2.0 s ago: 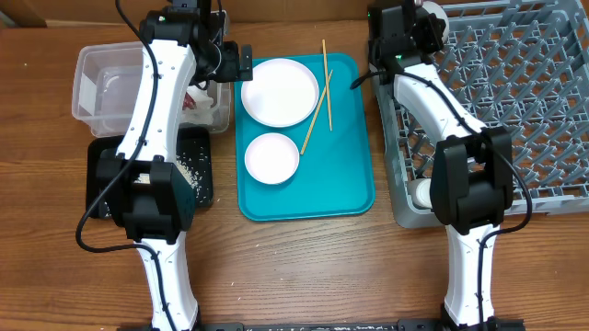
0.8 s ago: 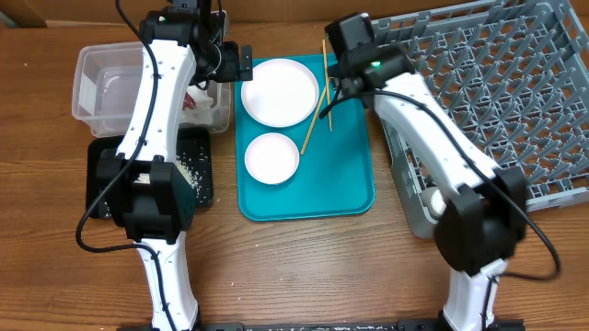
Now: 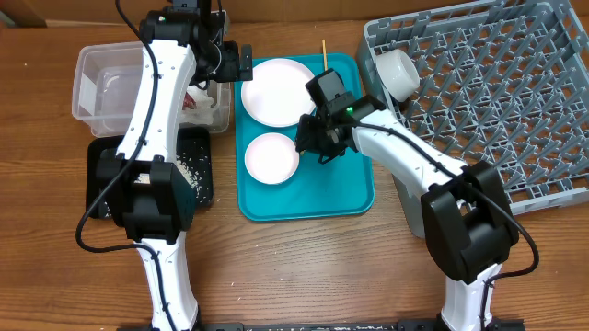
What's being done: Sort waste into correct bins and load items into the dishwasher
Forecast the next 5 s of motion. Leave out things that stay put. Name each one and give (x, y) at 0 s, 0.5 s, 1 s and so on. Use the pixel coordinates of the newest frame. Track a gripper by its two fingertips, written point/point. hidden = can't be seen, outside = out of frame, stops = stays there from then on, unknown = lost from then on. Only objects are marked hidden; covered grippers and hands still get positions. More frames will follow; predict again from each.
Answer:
small pink bowl: (271, 158) (279, 150) (414, 54) (456, 73) (460, 89) (441, 101) (423, 114) hidden (418, 121) stops
robot's right gripper: (296, 145)/(311, 148) (306, 157)/(306, 157) (465, 78)/(465, 78) (498, 88)/(498, 88) (465, 96)/(465, 96) (450, 105)/(450, 105) (411, 122)/(450, 117) (350, 91)/(392, 90) (304, 97)/(329, 99) (286, 110)/(300, 115) (291, 118)/(304, 124)

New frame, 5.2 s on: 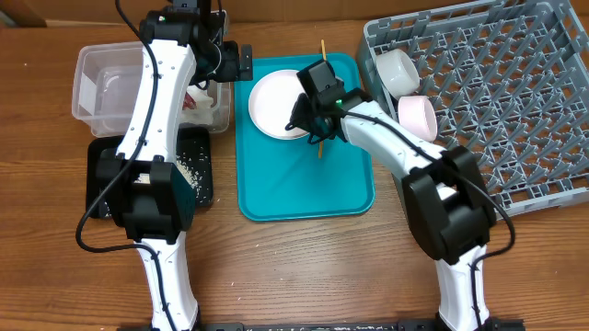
pink plate: (287, 104) (284, 109) (278, 117) (354, 81) (431, 46) (447, 50) (450, 56) stops
wooden chopstick: (325, 114) (325, 114) (326, 114) (326, 114) (326, 114) (326, 114) (326, 114) (326, 114) (326, 114) (328, 115) (337, 99)
wooden chopstick: (328, 85) (328, 85) (328, 85) (328, 85) (328, 85) (328, 85) (328, 85) (328, 85) (328, 85) (330, 86) (341, 90)
robot's right gripper: (296, 116)/(311, 122) (308, 123)/(318, 128) (314, 132)/(314, 132) (404, 43)/(404, 43) (508, 29)/(508, 29) (498, 38)/(499, 38) (461, 43)/(511, 33) (330, 40)/(363, 37) (318, 125)/(332, 127) (320, 147)/(326, 148) (335, 158)/(335, 158)

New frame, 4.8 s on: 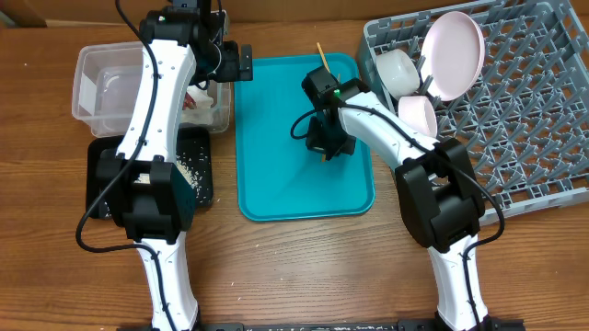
wooden chopstick: (331, 118) (347, 72) (405, 101) (474, 150) (483, 146) stops
wooden chopstick: (333, 86) (352, 95) (355, 97) (355, 97) (355, 97) (355, 97) (355, 97) (355, 97) (355, 97) (347, 98) (356, 90)
robot's right gripper: (326, 152)/(326, 152) (346, 129)/(346, 129) (452, 120)/(452, 120) (451, 154)/(456, 158) (391, 66)/(433, 78) (336, 98)/(368, 90) (336, 111)/(364, 102) (336, 116)/(362, 107) (334, 119)/(358, 111) (335, 128)/(356, 121) (346, 130)/(346, 130)

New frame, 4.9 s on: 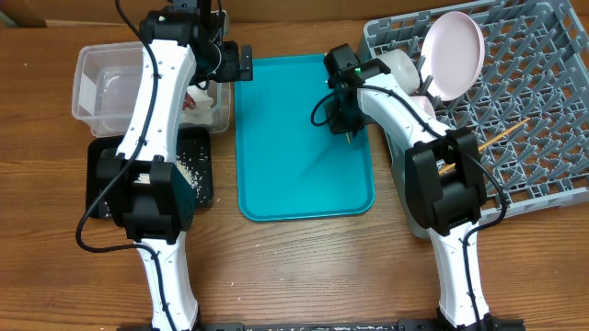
wooden chopstick: (339, 98) (424, 56) (490, 35) (476, 95) (462, 154) stops
robot's right gripper: (345, 128)/(345, 128) (352, 113)/(352, 113) (478, 85)/(478, 85) (458, 153)/(465, 161) (440, 139)/(476, 171) (441, 98)/(491, 126) (465, 110)/(522, 134) (475, 80)/(537, 98) (459, 155)/(507, 168) (441, 183)/(483, 192) (442, 183)/(484, 190)

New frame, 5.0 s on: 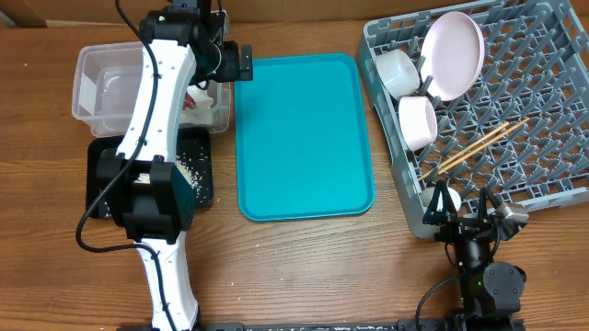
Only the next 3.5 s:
robot's left gripper: (209, 78)/(251, 73) (209, 78)/(251, 73) (169, 48)/(219, 45) (127, 101)/(186, 98) (145, 183)/(198, 180) (151, 198)/(201, 194) stops

